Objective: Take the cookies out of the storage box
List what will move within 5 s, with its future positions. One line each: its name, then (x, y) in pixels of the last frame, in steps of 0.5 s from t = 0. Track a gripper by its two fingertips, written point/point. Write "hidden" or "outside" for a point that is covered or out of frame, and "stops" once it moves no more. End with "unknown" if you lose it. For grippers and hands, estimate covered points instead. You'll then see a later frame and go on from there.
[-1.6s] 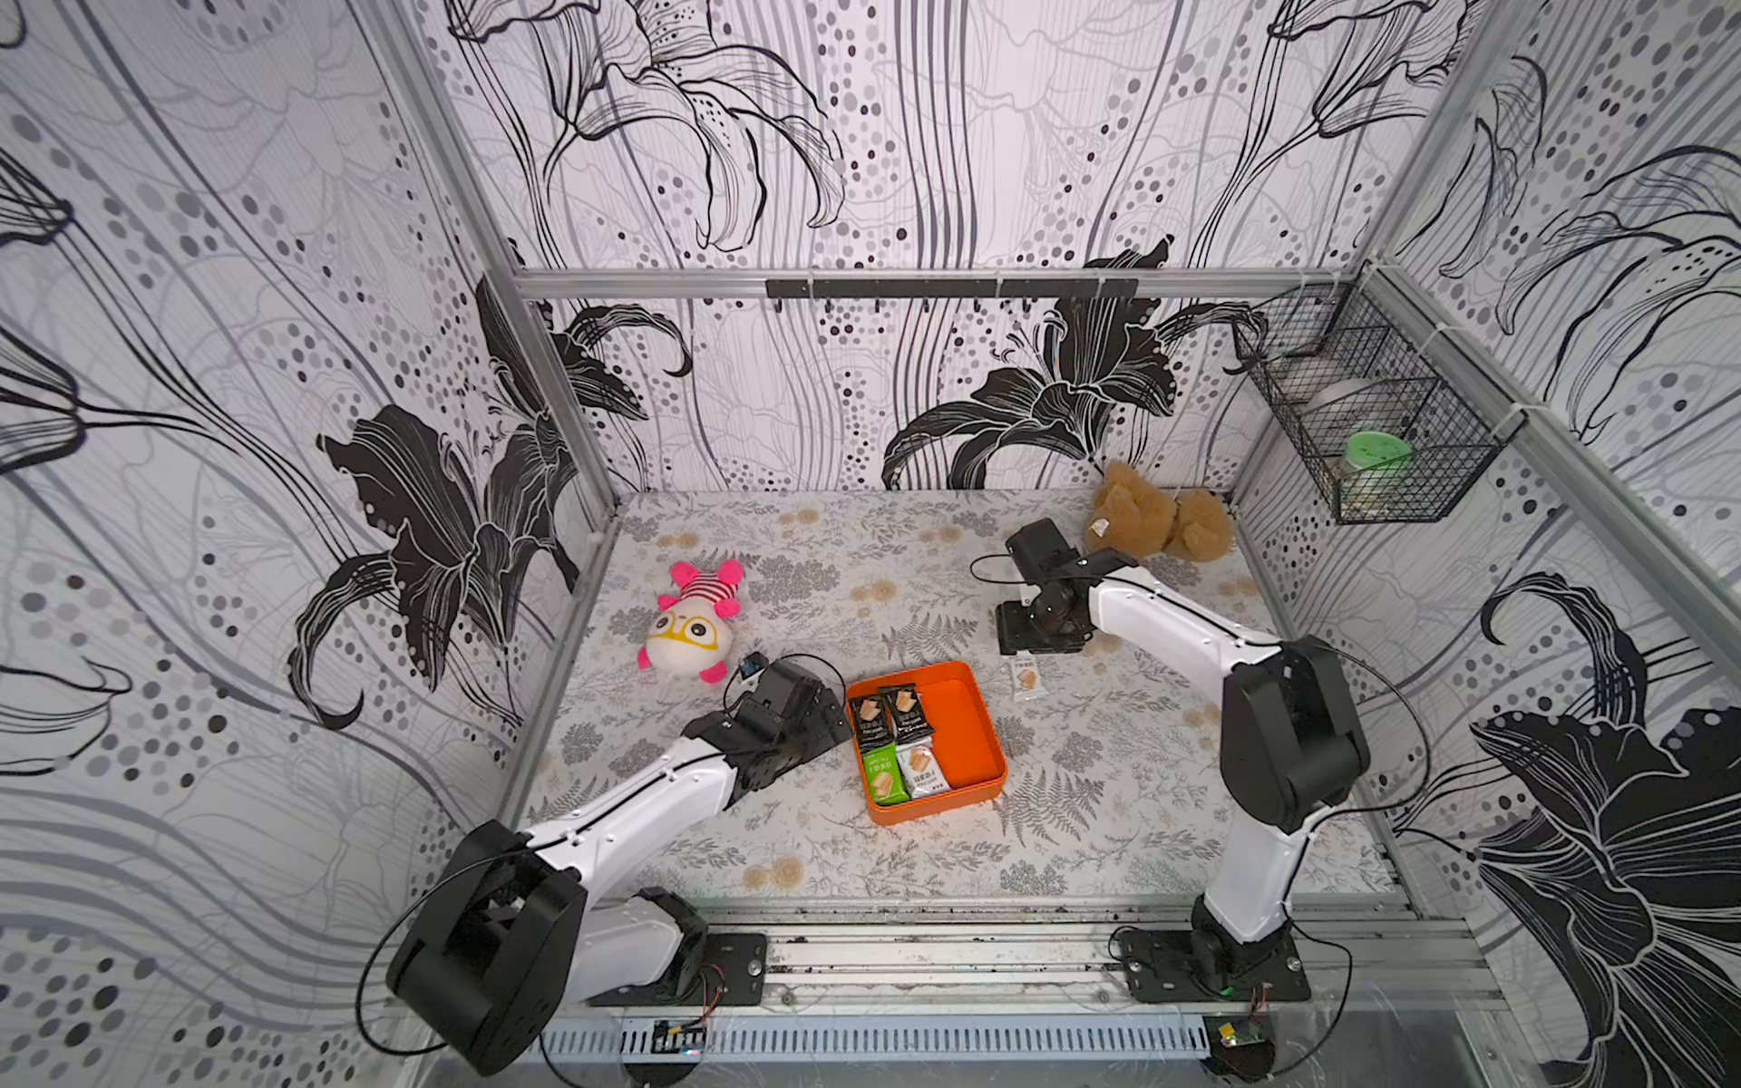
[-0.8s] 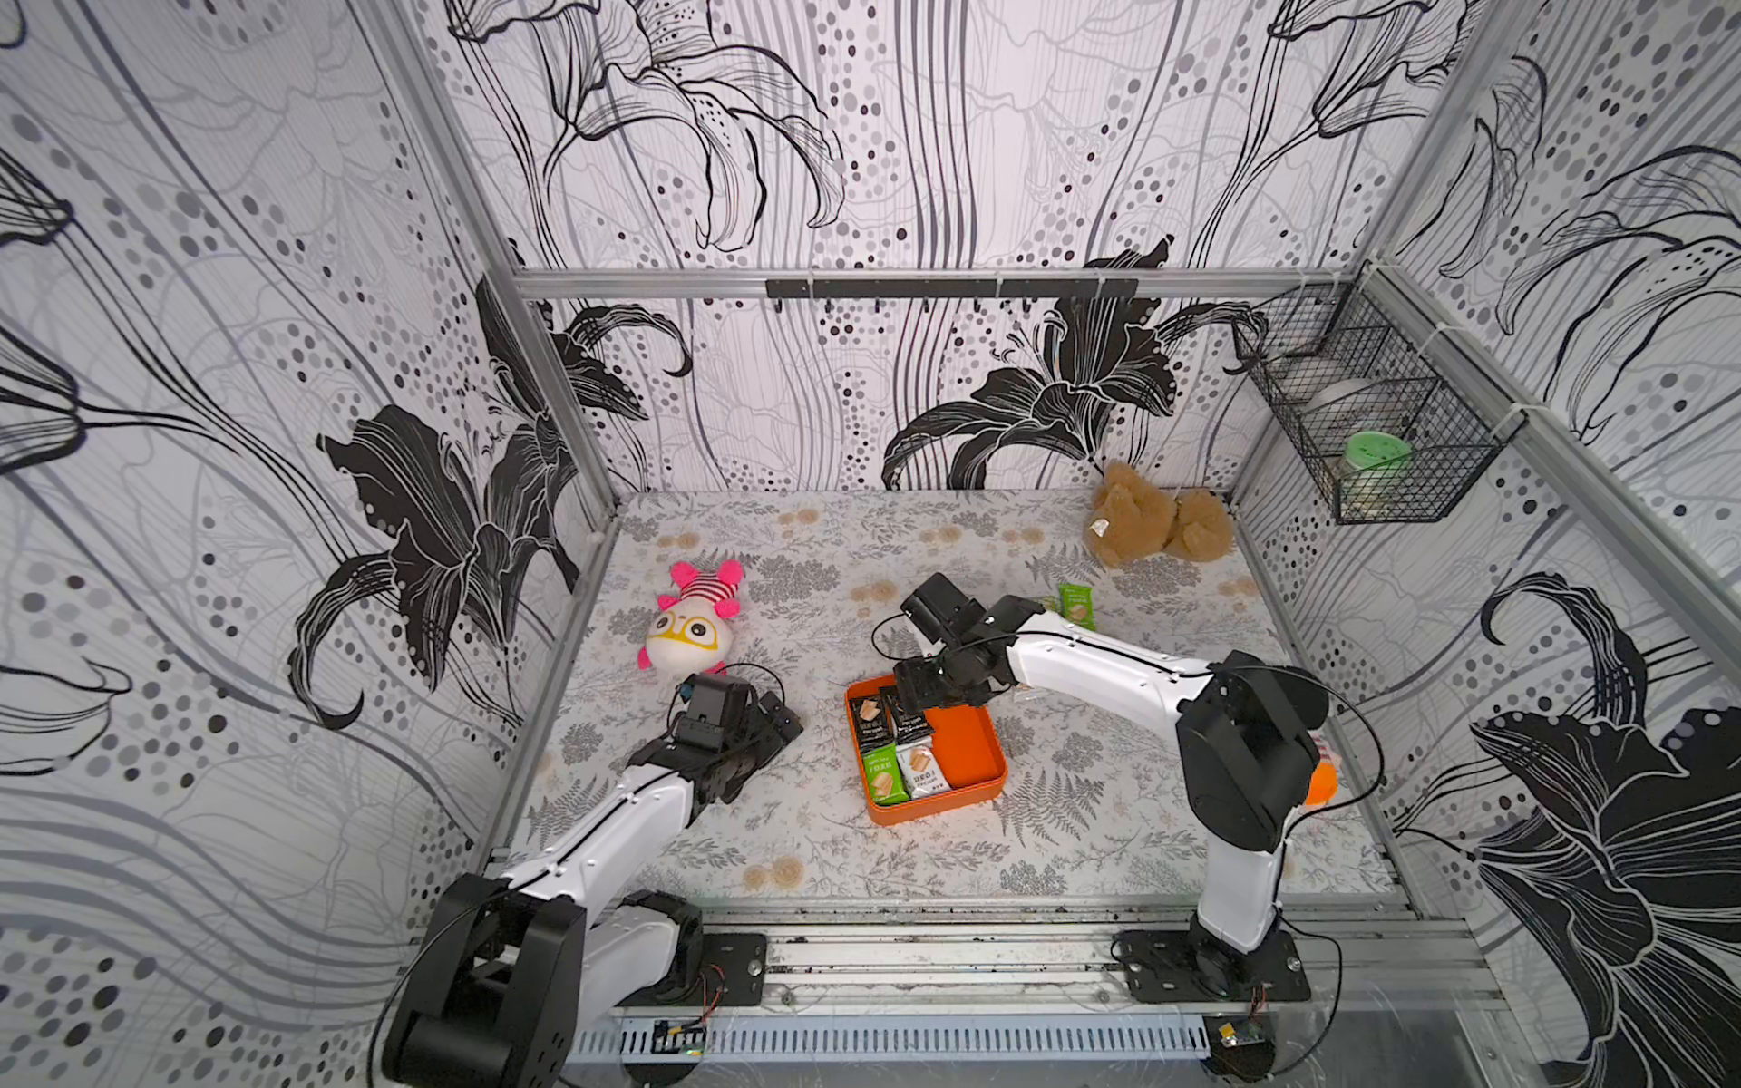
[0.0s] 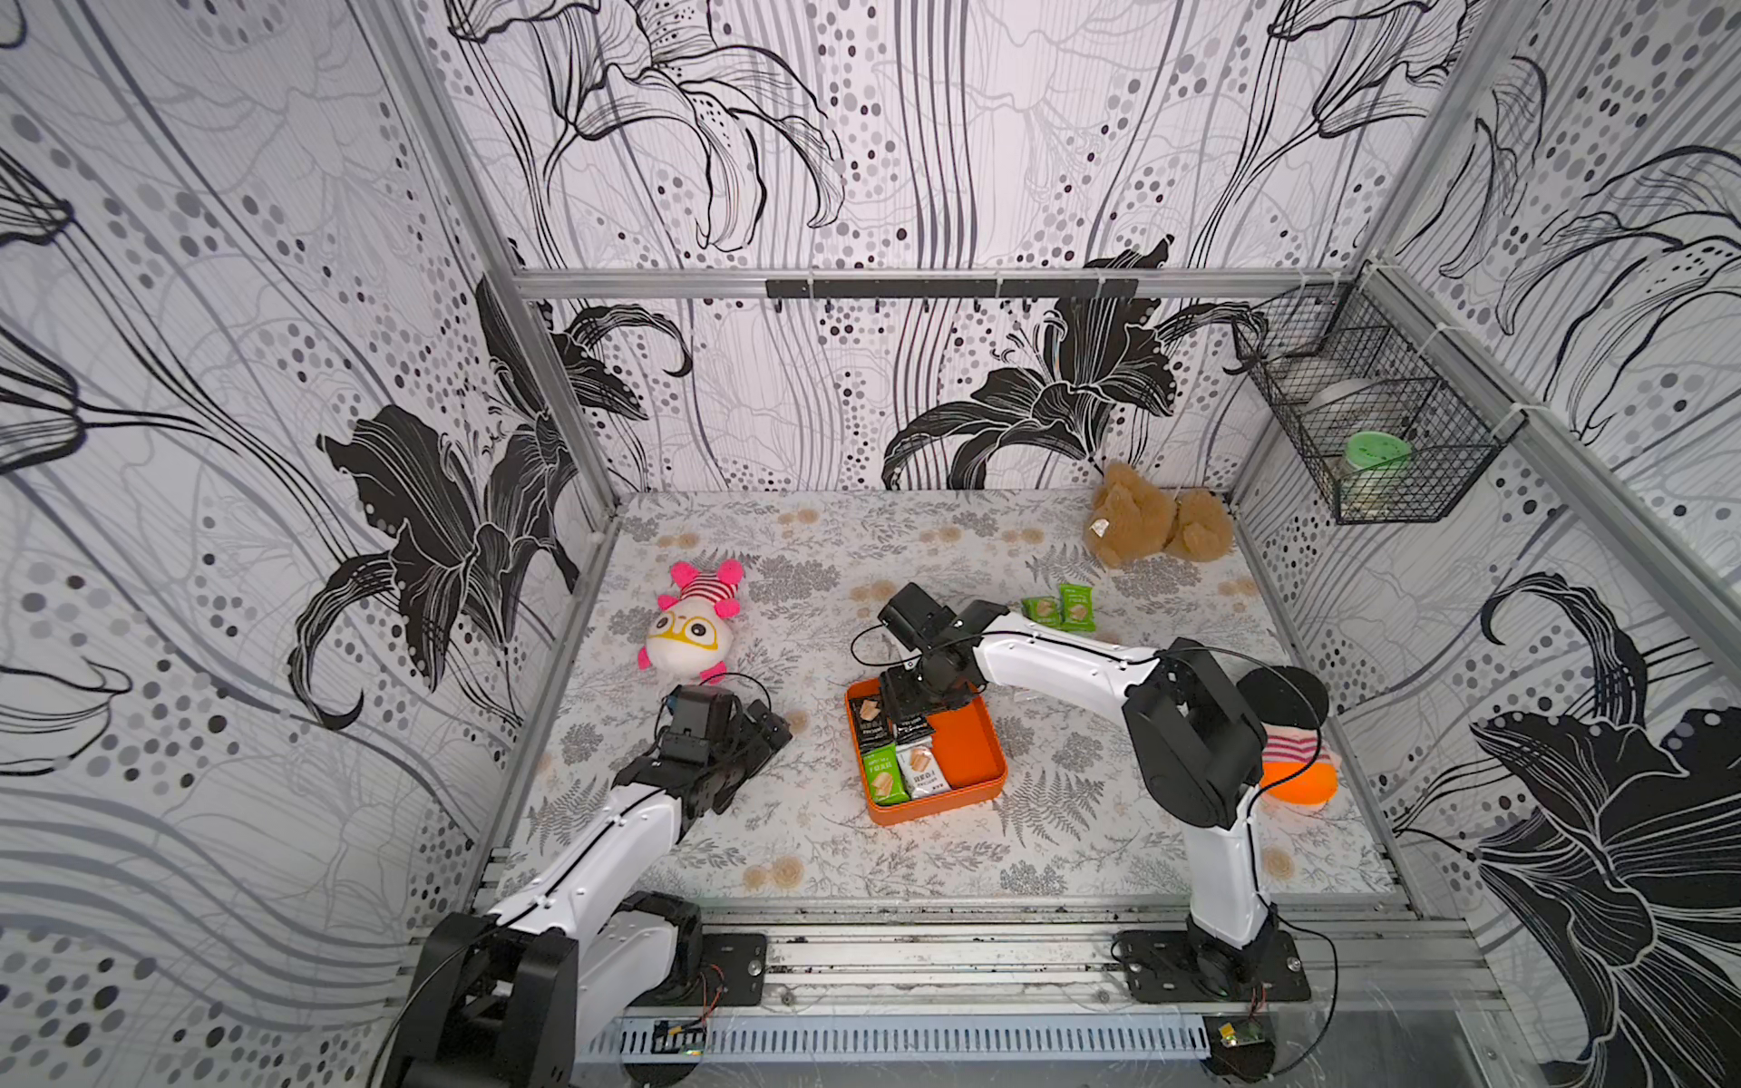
black cookie packet: (906, 713) (908, 714) (911, 713) (936, 702) (1021, 679) (1071, 666) (1066, 666) (1061, 666) (1058, 664) (1058, 664) hidden
left gripper: (770, 713)/(789, 737) (768, 713)/(785, 737) (767, 702)/(785, 727) (790, 680)/(806, 704) (851, 678)/(864, 704) (878, 686)/(889, 718) (867, 691)/(878, 724) (859, 696)/(869, 726) (833, 697)/(845, 721) (794, 704)/(811, 729) (785, 704)/(803, 729)
right gripper: (892, 715)/(917, 713) (898, 717)/(917, 714) (903, 713)/(919, 710) (928, 700)/(944, 697) (1011, 676)/(1028, 675) (1063, 663)/(1080, 661) (1058, 661)/(1075, 661) (1050, 656)/(1075, 656) (1025, 645)/(1053, 645) (945, 684)/(972, 683) (898, 707)/(926, 704)

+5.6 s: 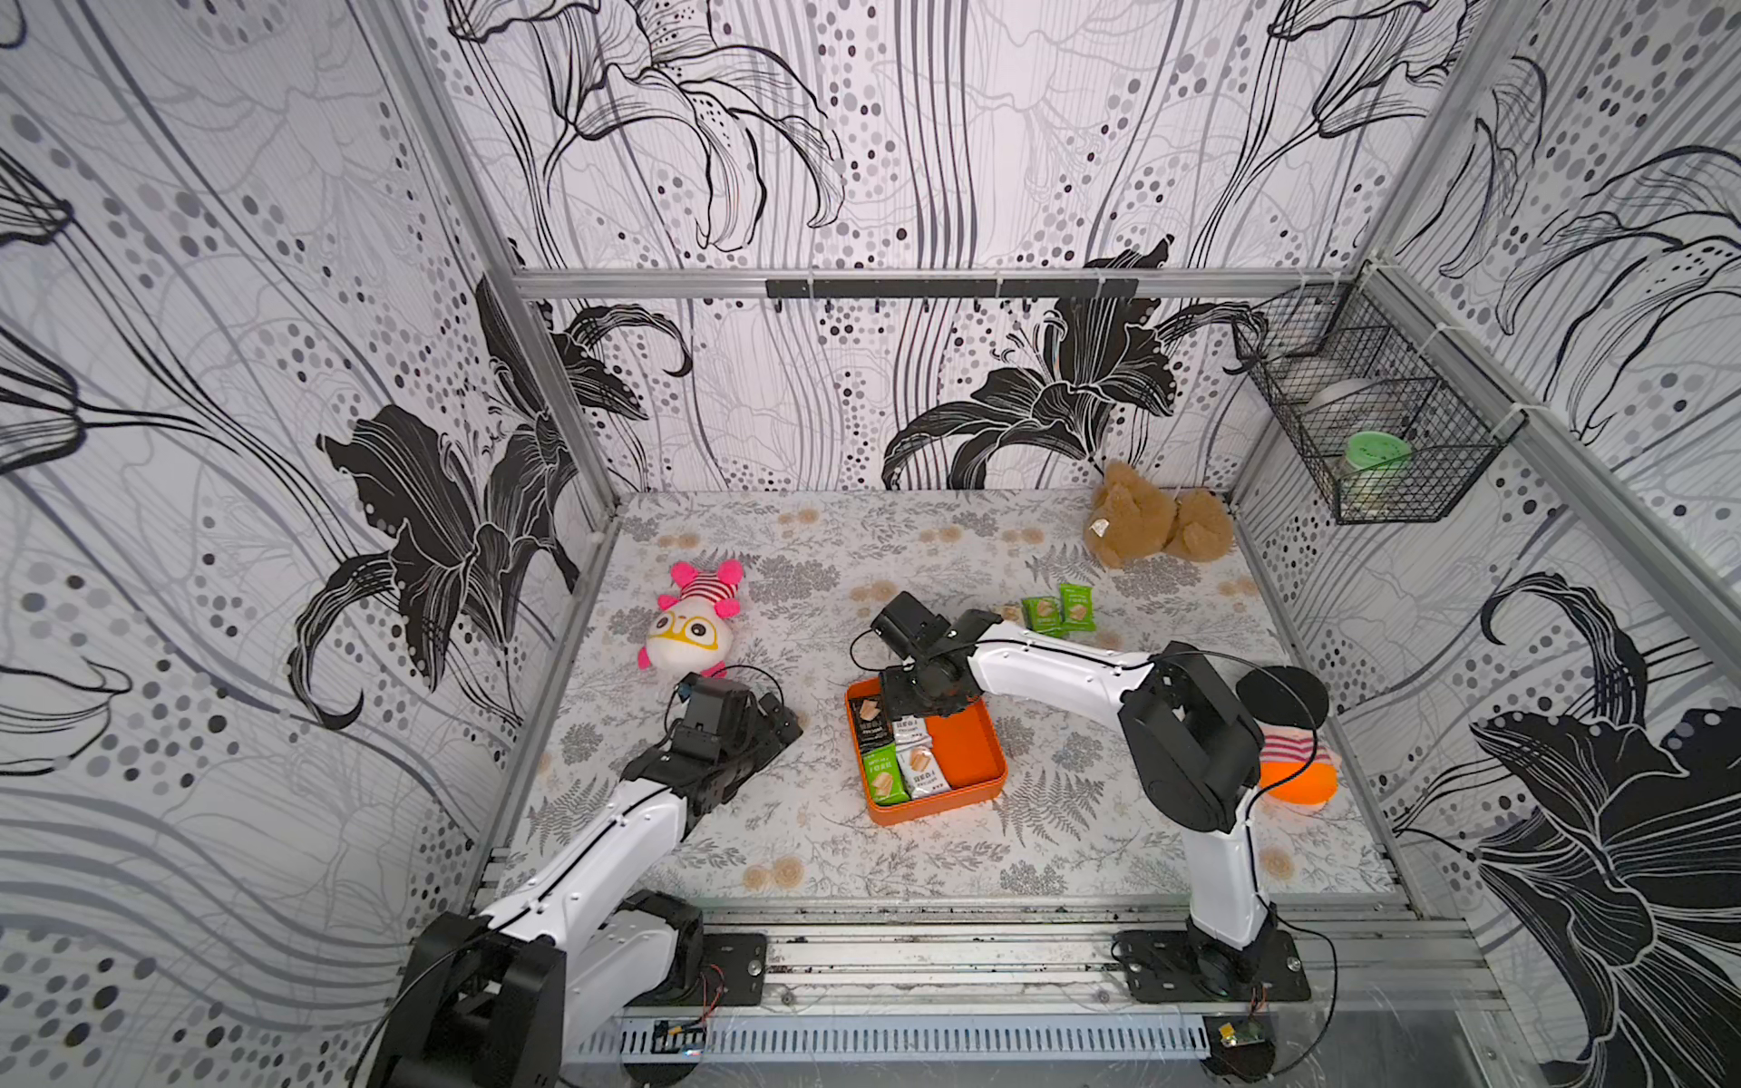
white cookie packet: (909, 718) (909, 718) (911, 723) (916, 717) (936, 696) (1096, 661) stops
left gripper: (781, 704)/(800, 732) (781, 707)/(800, 734) (781, 707)/(800, 734) (783, 703)/(802, 728) (797, 688)/(813, 713) (827, 675)/(841, 699) (830, 675)/(843, 699) (820, 685)/(836, 709) (802, 715)/(813, 740) (839, 714)/(844, 736) (852, 698)/(858, 718)
right gripper: (889, 715)/(919, 713) (898, 718)/(917, 715) (902, 718)/(919, 715) (905, 705)/(922, 702) (925, 688)/(941, 685) (1085, 656)/(1102, 656) (1099, 647)/(1115, 647) (1085, 645)/(1112, 648) (1073, 658)/(1100, 662) (1016, 736)/(1029, 750) (991, 759)/(1002, 777)

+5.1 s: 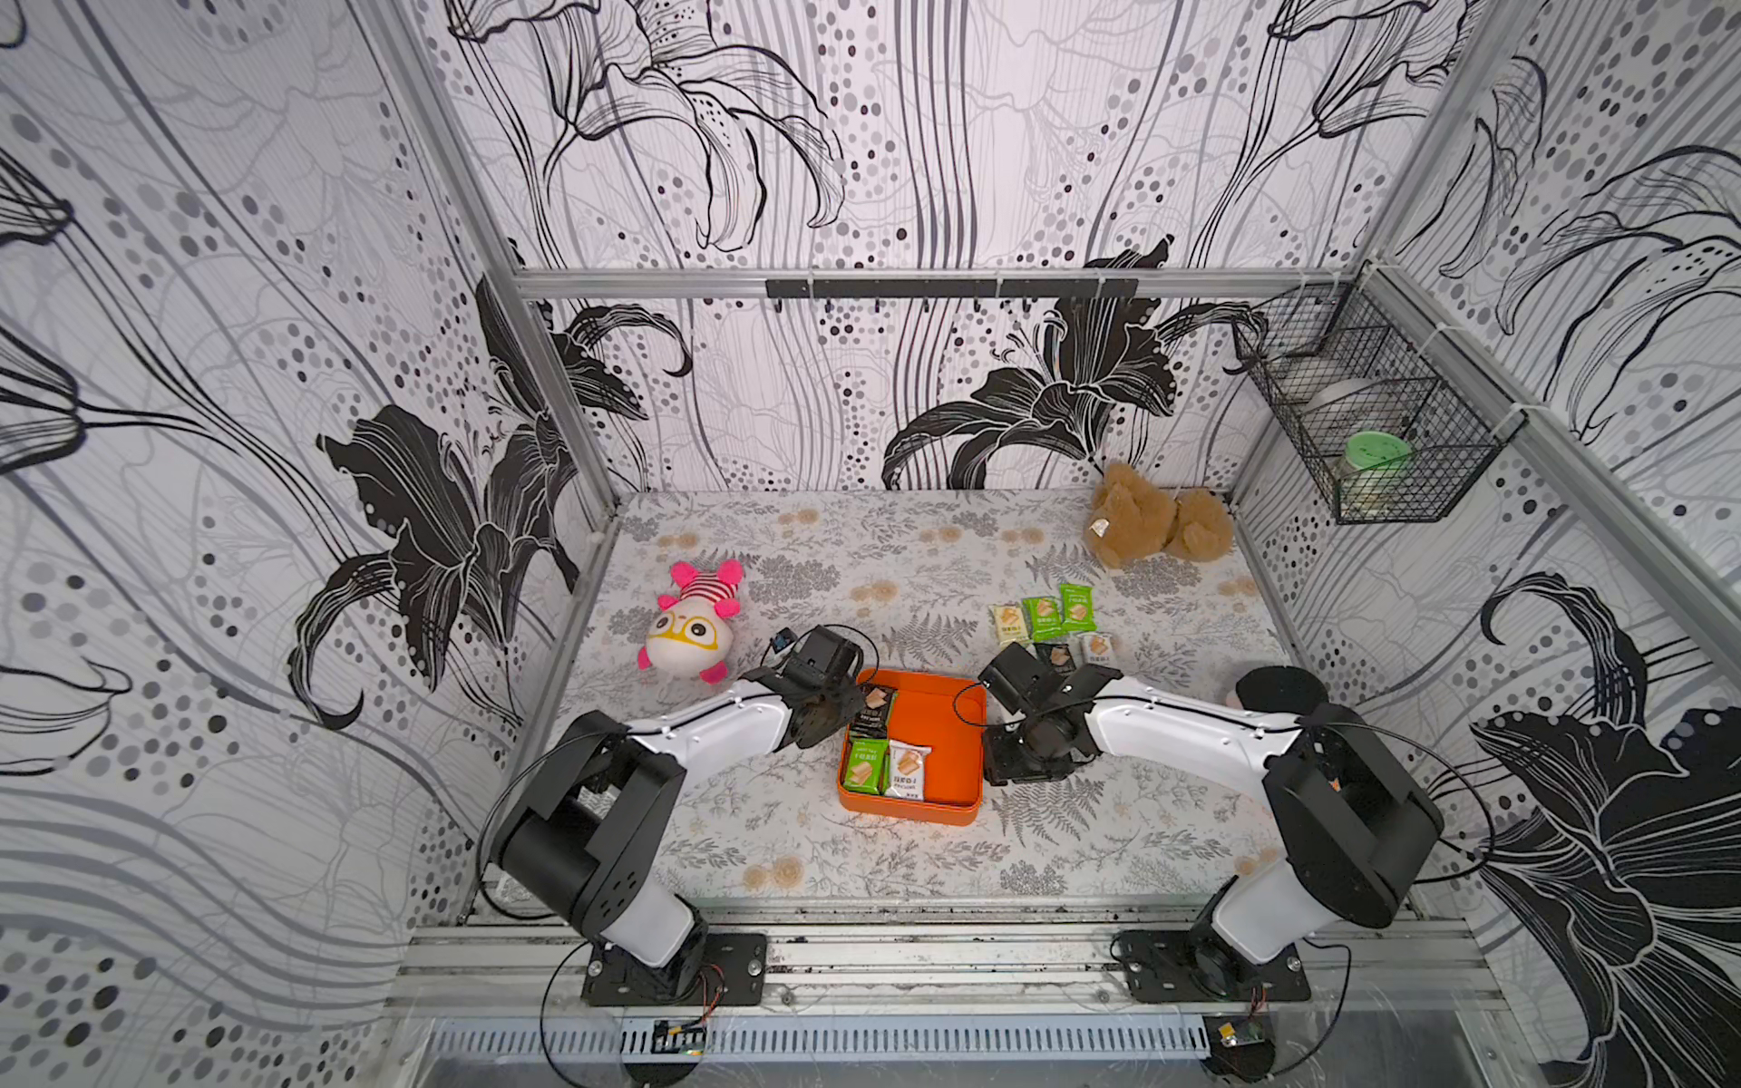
left gripper: (854, 696)/(860, 715) (863, 687)/(869, 708) (897, 720)/(896, 741) (914, 762)/(908, 781) (913, 765)/(903, 783) (908, 767)/(900, 783) (907, 766)/(899, 779) (919, 757)/(908, 767) (930, 749)/(916, 752) stops
right gripper: (987, 762)/(998, 781) (997, 741)/(1009, 758) (1031, 723)/(1045, 739) (1053, 732)/(1067, 748) stops

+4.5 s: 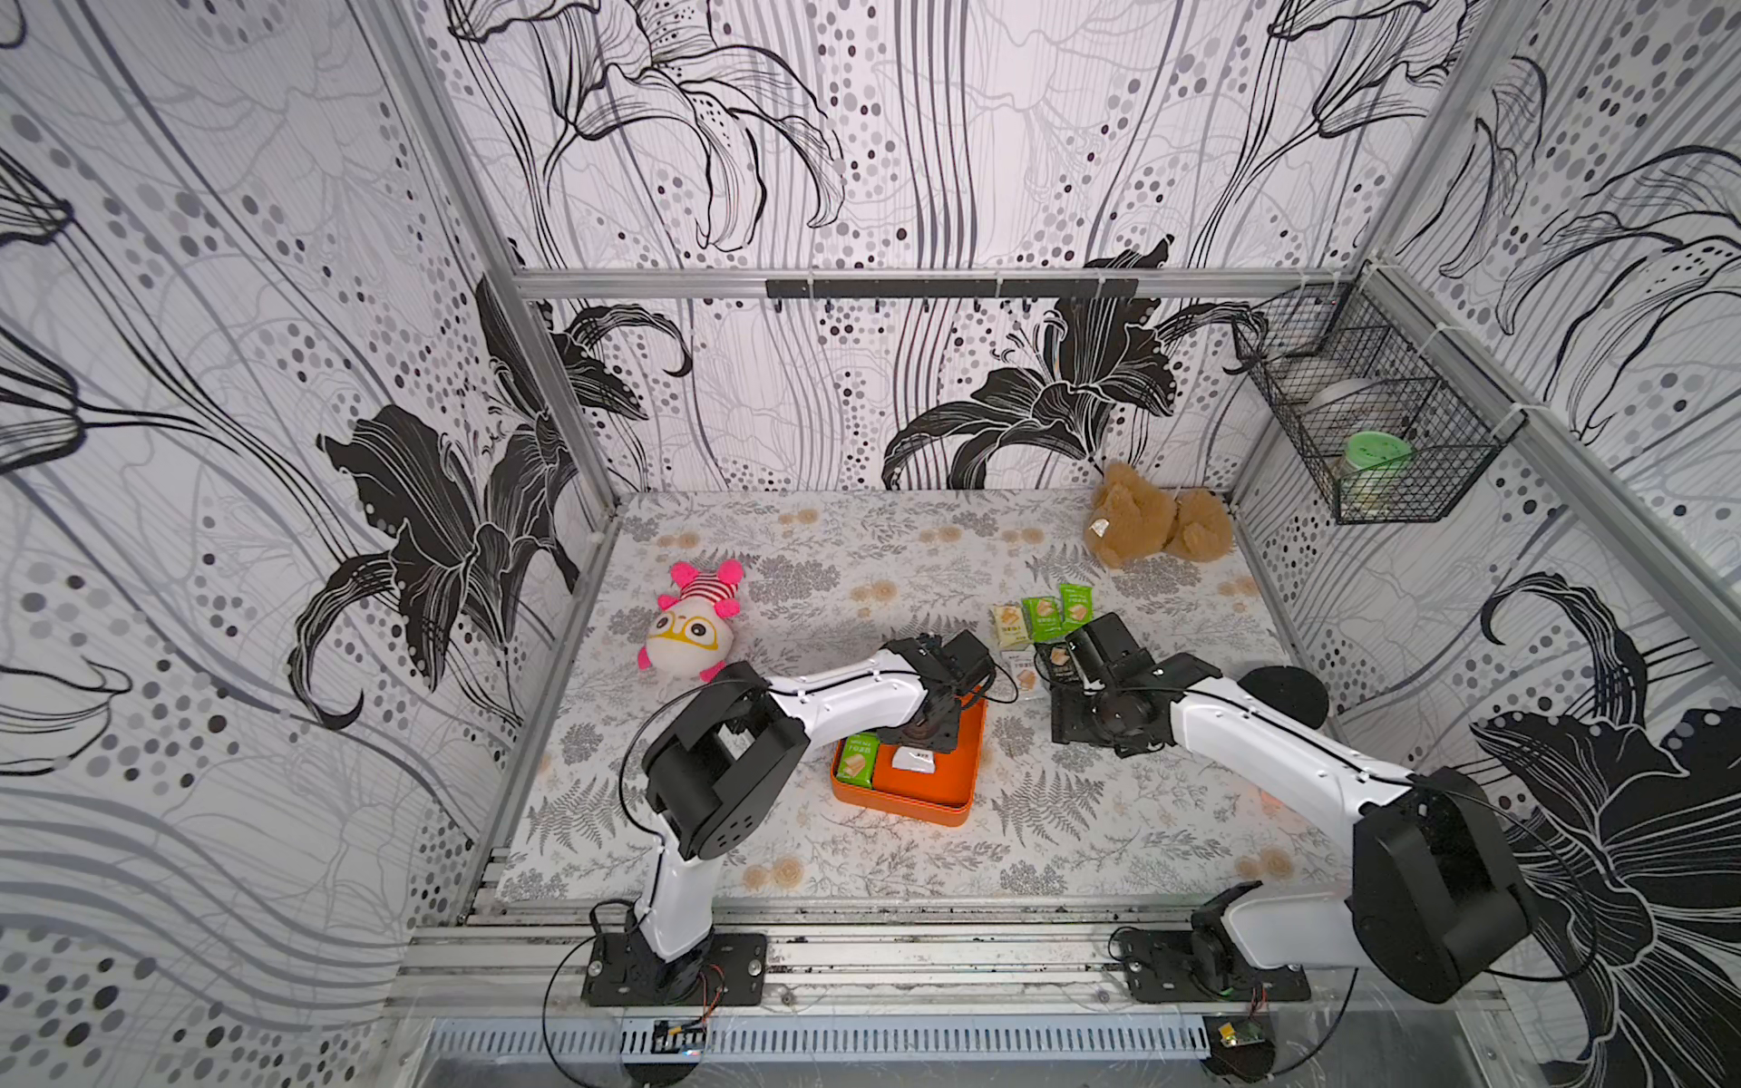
white cookie packet: (917, 751) (919, 745) (926, 738) (928, 740) (928, 734) (898, 672) (845, 649) (806, 636) stops
left gripper: (925, 743)/(911, 745) (928, 737)/(914, 740) (937, 732)/(921, 735) (939, 737)/(922, 740) (939, 732)/(922, 734) (906, 672)/(889, 672) (853, 648)/(837, 648) (814, 634)/(797, 634) (824, 636)/(797, 636) (865, 628)/(835, 631) (941, 715)/(912, 718)
right gripper: (1053, 726)/(1066, 743) (1053, 726)/(1066, 743) (1053, 725)/(1066, 741) (1053, 724)/(1066, 740) (1053, 721)/(1066, 737) (1026, 694)/(1039, 710) (1015, 679)/(1029, 695) (1010, 669)/(1023, 685) (1015, 669)/(1028, 685) (1026, 683)/(1039, 699) (1037, 703)/(1051, 720)

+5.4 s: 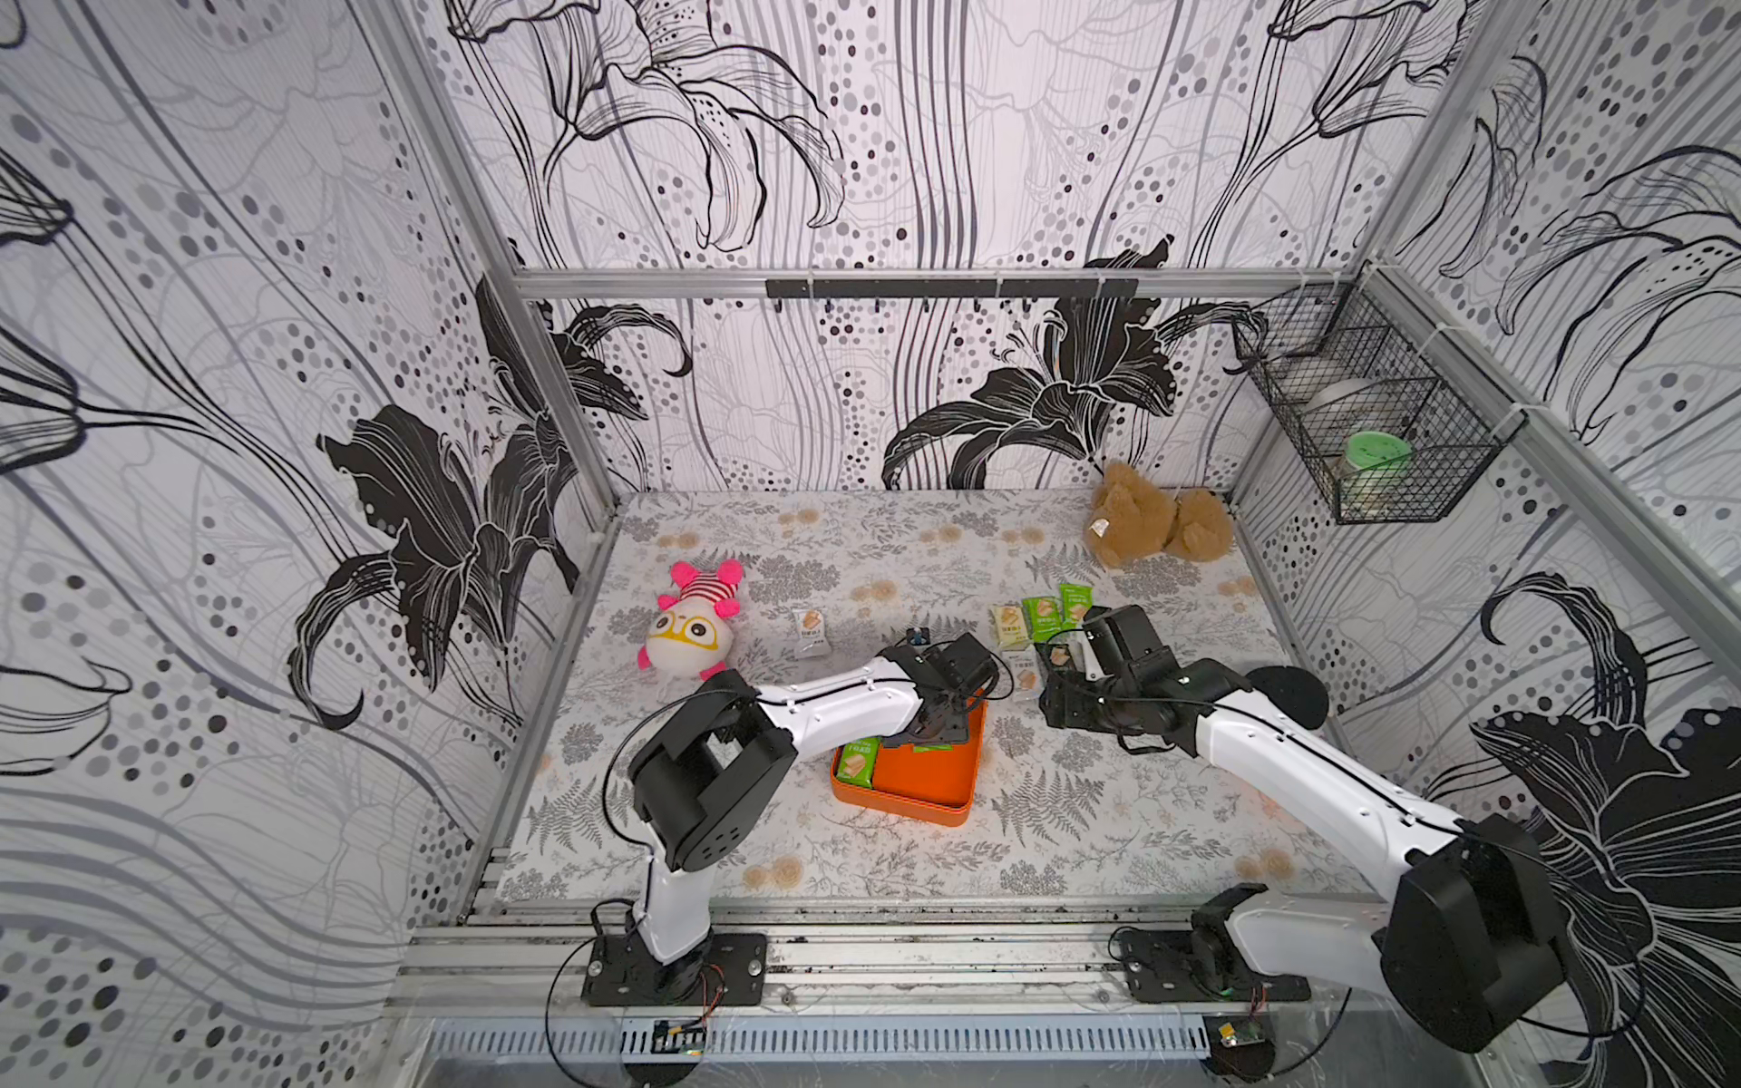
green cookie packet: (930, 726) (930, 726) (928, 731) (932, 732) (937, 719) (862, 691) (813, 692) (811, 697) (811, 699) (811, 699) hidden
left gripper: (941, 734)/(914, 737) (936, 737)/(919, 740) (936, 730)/(922, 733) (940, 729)/(924, 732) (943, 718)/(927, 721) (868, 689)/(851, 692) (818, 689)/(802, 692) (818, 694)/(799, 697) (831, 694)/(802, 697) (866, 682)/(839, 685) (903, 699)/(876, 702)
right gripper: (1042, 710)/(1055, 726) (1045, 713)/(1058, 729) (1045, 710)/(1058, 727) (1045, 710)/(1058, 726) (1029, 693)/(1043, 709) (1006, 666)/(1020, 683) (995, 654)/(1008, 671) (996, 653)/(1010, 669) (1000, 654)/(1014, 671) (1008, 662)/(1021, 678) (1017, 666)/(1031, 683)

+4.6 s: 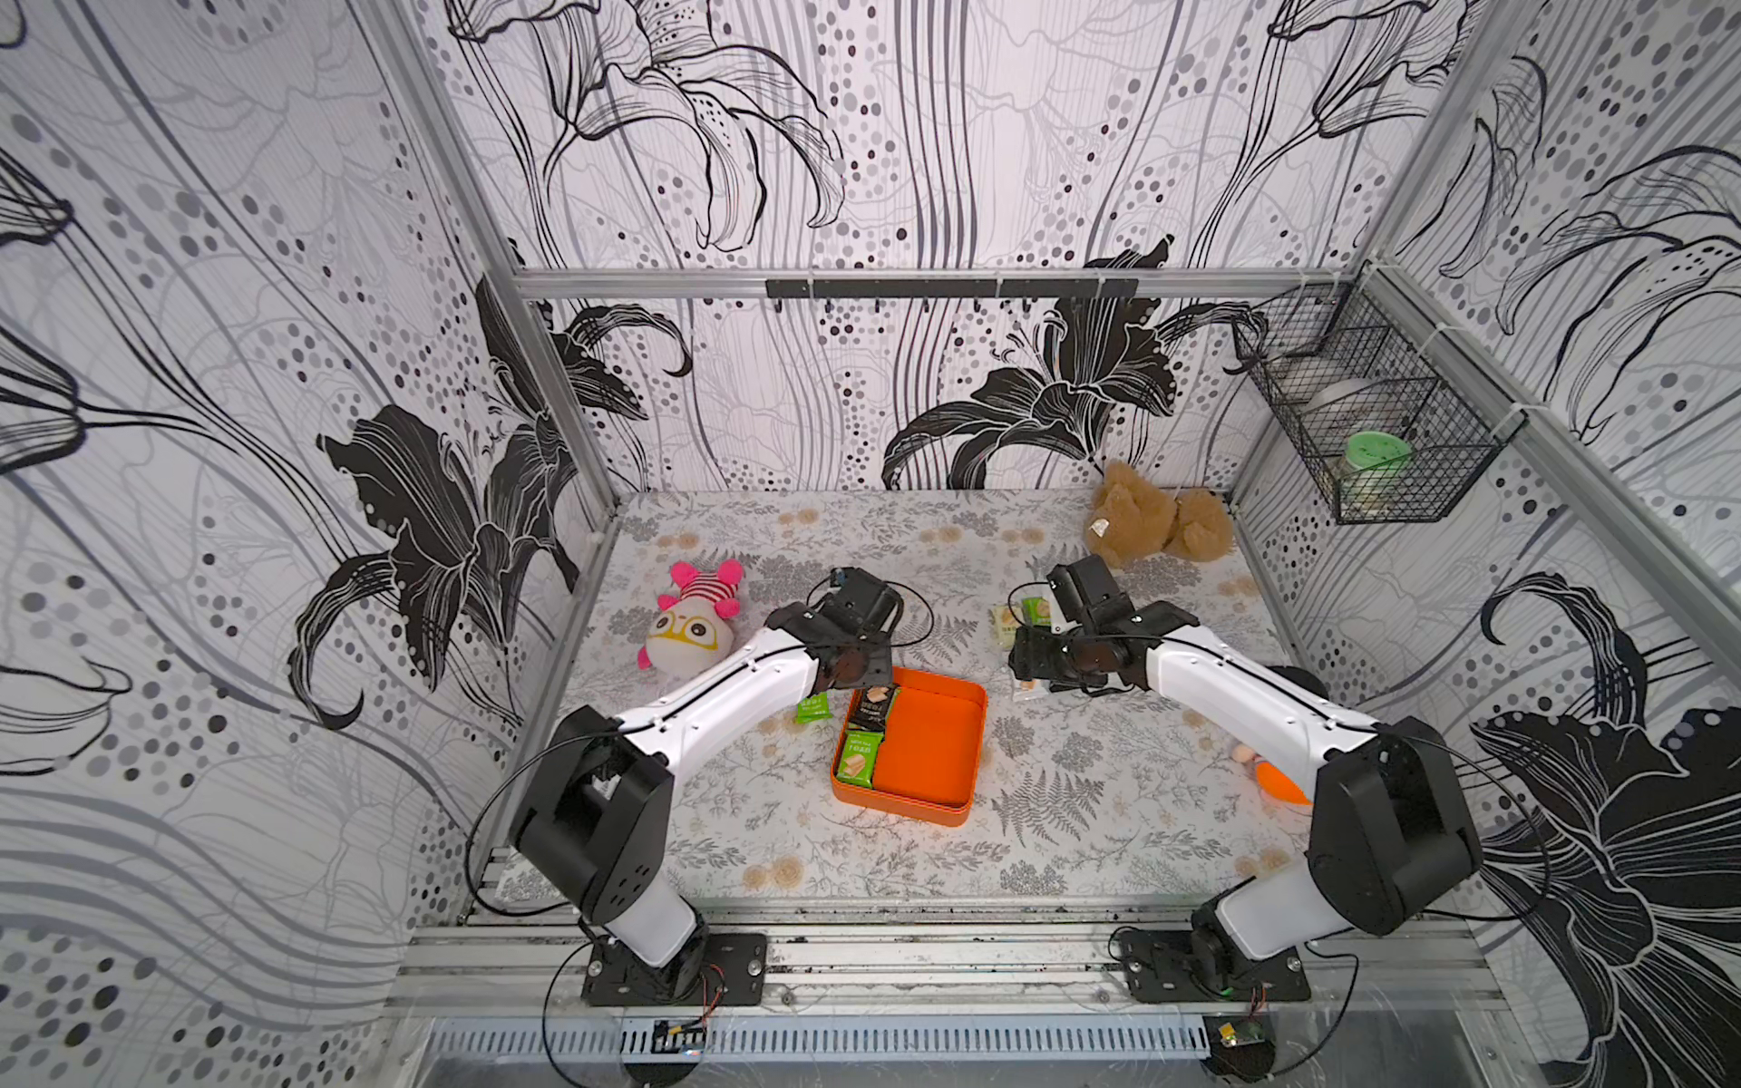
black cookie packet: (873, 704) (873, 704) (872, 704) (870, 705) (881, 708) (880, 710) (879, 713) (882, 709) (879, 699) (860, 680) (781, 642)
left gripper: (873, 680)/(846, 683) (901, 701)/(874, 703) (890, 708)/(865, 710) (881, 710)/(865, 713) (889, 710)/(873, 713) (888, 710)/(872, 713) (887, 710)/(870, 713) (891, 707)/(874, 709) (887, 697)/(871, 699) (868, 680)/(852, 680) (789, 639)/(772, 642)

